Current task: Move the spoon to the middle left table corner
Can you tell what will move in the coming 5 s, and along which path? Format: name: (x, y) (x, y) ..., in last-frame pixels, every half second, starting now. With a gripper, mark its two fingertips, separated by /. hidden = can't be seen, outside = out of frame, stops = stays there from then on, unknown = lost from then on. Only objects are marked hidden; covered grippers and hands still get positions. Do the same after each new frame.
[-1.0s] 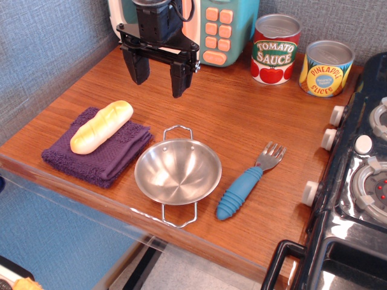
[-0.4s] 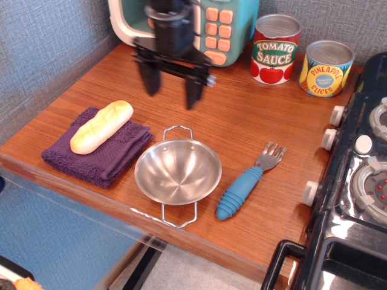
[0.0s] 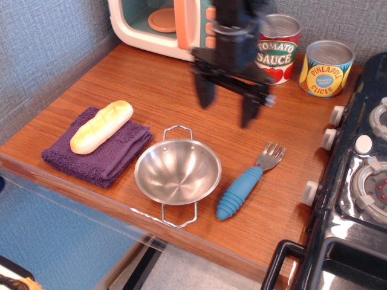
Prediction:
blue-handled fork: (249, 181) (249, 181) (249, 181) (254, 183) (261, 186) (268, 157) (284, 112) (211, 72) (122, 32) (106, 65) (94, 88)
black robot gripper: (205, 108)/(244, 126) (236, 144)/(273, 172) (233, 175)/(268, 206) (245, 178)/(272, 201) (261, 178)/(277, 190) (267, 151)/(283, 160) (279, 109)/(297, 113) (209, 68)/(224, 72) (122, 24)/(137, 28) (106, 58)/(120, 62) (94, 82)/(107, 88)

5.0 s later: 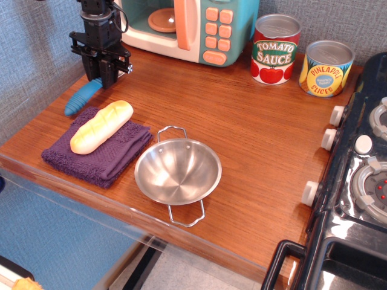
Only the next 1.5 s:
blue-handled fork: (94, 88) (89, 91) (84, 93) (84, 93)
black robot gripper: (94, 82)/(107, 88) (86, 79)/(109, 86) (79, 76)/(111, 85) (86, 71)/(120, 82)

